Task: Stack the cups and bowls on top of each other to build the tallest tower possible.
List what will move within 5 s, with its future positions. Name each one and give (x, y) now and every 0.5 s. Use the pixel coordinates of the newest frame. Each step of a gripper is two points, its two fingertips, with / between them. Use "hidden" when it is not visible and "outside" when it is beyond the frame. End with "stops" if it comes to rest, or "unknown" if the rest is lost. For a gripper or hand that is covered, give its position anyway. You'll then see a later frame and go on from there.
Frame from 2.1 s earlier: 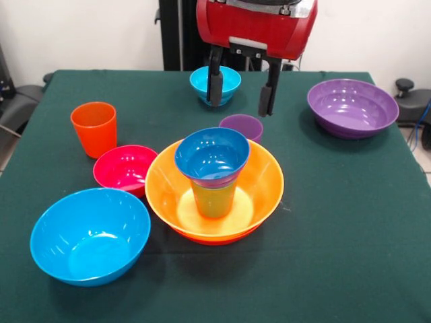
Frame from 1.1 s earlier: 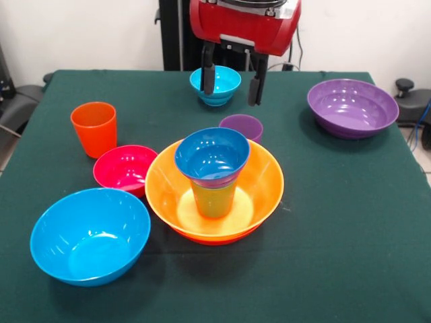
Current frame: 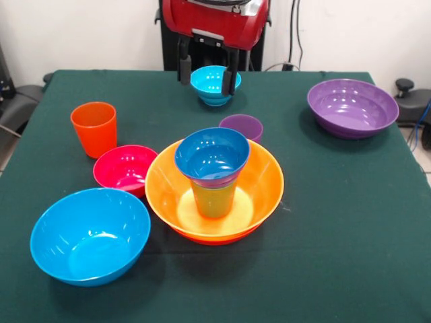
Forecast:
gripper: (222, 95)/(191, 86) (231, 98)/(199, 90) (243, 101)/(210, 93) (289, 107)/(257, 100) (299, 116)/(266, 110) (309, 152)/(274, 145) (321, 185)/(286, 177) (315, 221)/(280, 212) (325, 245)/(288, 235) (318, 273)/(281, 262) (226, 297)/(195, 280)

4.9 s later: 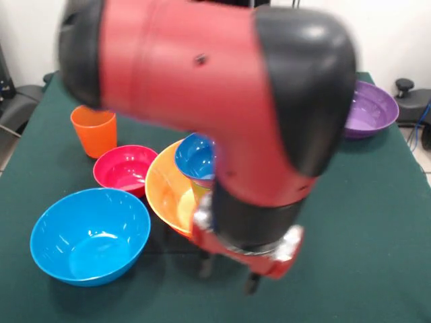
large blue bowl: (90, 237) (90, 237) (90, 237) (90, 237) (90, 237) (90, 237) (90, 237) (90, 237) (92, 239) (95, 242) (97, 243)
gripper: (248, 293)/(215, 278) (186, 300)/(155, 283) (210, 292)/(176, 279) (225, 284)/(188, 275) (180, 270)/(146, 262) (156, 265)/(124, 256) (142, 261)/(112, 251) (130, 249)/(100, 241) (124, 256)/(95, 249) (136, 261)/(108, 255) (131, 264)/(103, 258)

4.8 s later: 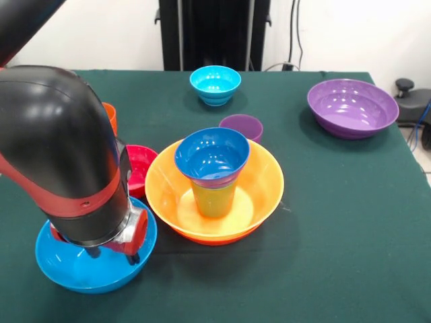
large blue bowl: (96, 243) (97, 244) (101, 245) (106, 248) (107, 250) (107, 250) (107, 250) (107, 250) (113, 257) (119, 262) (122, 267)
gripper: (133, 262)/(105, 257) (129, 262)/(101, 256) (140, 264)/(112, 259) (149, 266)/(121, 260) (146, 264)/(117, 257) (140, 258)/(111, 251) (140, 260)/(111, 252) (150, 261)/(121, 253) (166, 262)/(136, 255) (174, 266)/(144, 260) (178, 268)/(148, 262)

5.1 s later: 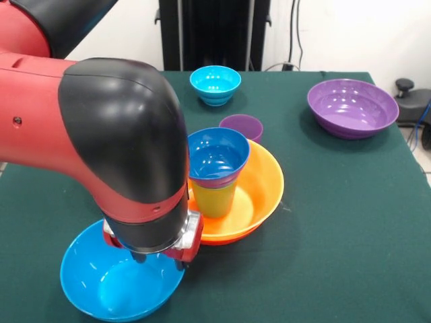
large blue bowl: (123, 268) (123, 268) (123, 268) (123, 268) (123, 268) (120, 268) (106, 265) (93, 266) (70, 252) (49, 194) (54, 114)
gripper: (179, 270)/(149, 263) (188, 280)/(157, 273) (194, 286)/(161, 279) (185, 288)/(153, 280) (191, 288)/(161, 281) (188, 286)/(169, 281) (160, 281)/(160, 281) (155, 280)/(155, 280) (139, 261)/(139, 261) (127, 197)/(127, 197) (140, 118)/(140, 118)

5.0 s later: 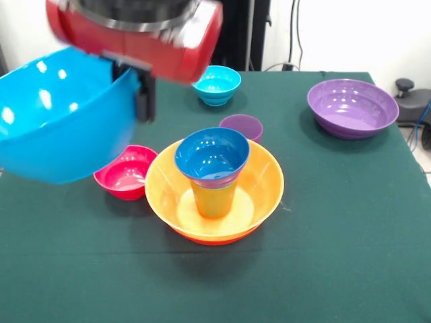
large blue bowl: (54, 114) (150, 68) (207, 57) (222, 61) (208, 62) (189, 69) (181, 92) (185, 111) (181, 128) (175, 137) (172, 139)
gripper: (137, 121)/(137, 121) (247, 42)/(247, 42) (298, 36)/(298, 36) (295, 62)/(295, 62) (278, 68)/(278, 68) (248, 65)/(248, 65) (246, 97)/(246, 97) (249, 115)/(249, 115) (246, 136)/(246, 136) (232, 153)/(232, 153) (230, 150)/(230, 150)

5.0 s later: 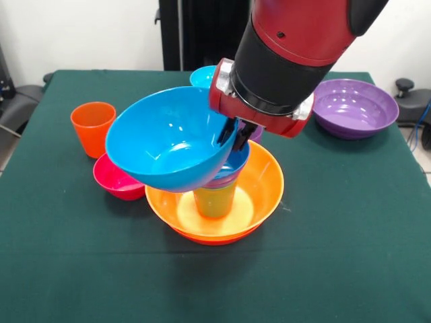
large blue bowl: (172, 139) (178, 136) (184, 133) (185, 129) (182, 123) (187, 113) (197, 110) (206, 116) (201, 114) (184, 111) (179, 119)
gripper: (230, 150)/(230, 150) (234, 147)/(234, 147) (244, 144)/(244, 144) (243, 140)/(243, 140) (239, 135)/(239, 135) (241, 124)/(241, 124) (251, 120)/(251, 120) (263, 127)/(263, 127) (255, 123)/(255, 123) (235, 119)/(235, 119) (231, 126)/(231, 126)

